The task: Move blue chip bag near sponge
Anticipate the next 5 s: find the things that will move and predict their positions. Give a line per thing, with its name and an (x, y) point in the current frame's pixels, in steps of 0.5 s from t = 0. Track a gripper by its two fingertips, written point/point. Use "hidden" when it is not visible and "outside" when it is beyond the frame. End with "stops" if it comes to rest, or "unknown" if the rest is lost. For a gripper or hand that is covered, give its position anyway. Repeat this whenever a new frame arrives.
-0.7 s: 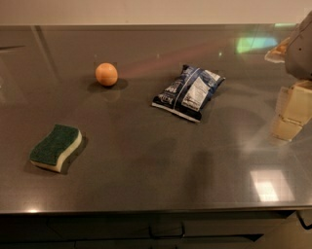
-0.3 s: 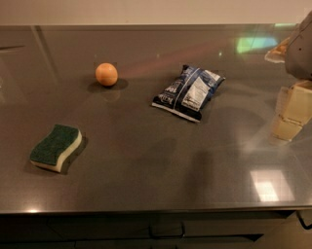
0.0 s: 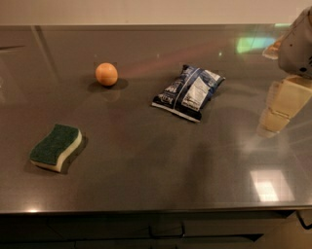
blue chip bag: (189, 92) (189, 92) (189, 92) (189, 92) (189, 92) (189, 92) (188, 92) (186, 92) (183, 88) (178, 83) (162, 78)
robot gripper: (264, 134)/(265, 54) (240, 122)/(256, 56) (220, 113)/(244, 57) (204, 107)/(231, 59) (191, 105)/(219, 64) (183, 105)/(213, 70) (180, 106)/(209, 76) (180, 106)/(201, 84) (182, 100)/(192, 89) (180, 92)/(185, 86) (168, 85)/(172, 79)

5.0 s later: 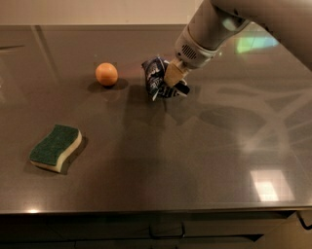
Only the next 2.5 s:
blue chip bag: (162, 78) (143, 85) (127, 95) (117, 106) (114, 119) (112, 127)
robot gripper: (168, 85)/(172, 79) (151, 92)/(155, 86) (137, 102)/(141, 94) (127, 112)/(131, 101) (120, 121)/(124, 103) (116, 127)/(120, 104)

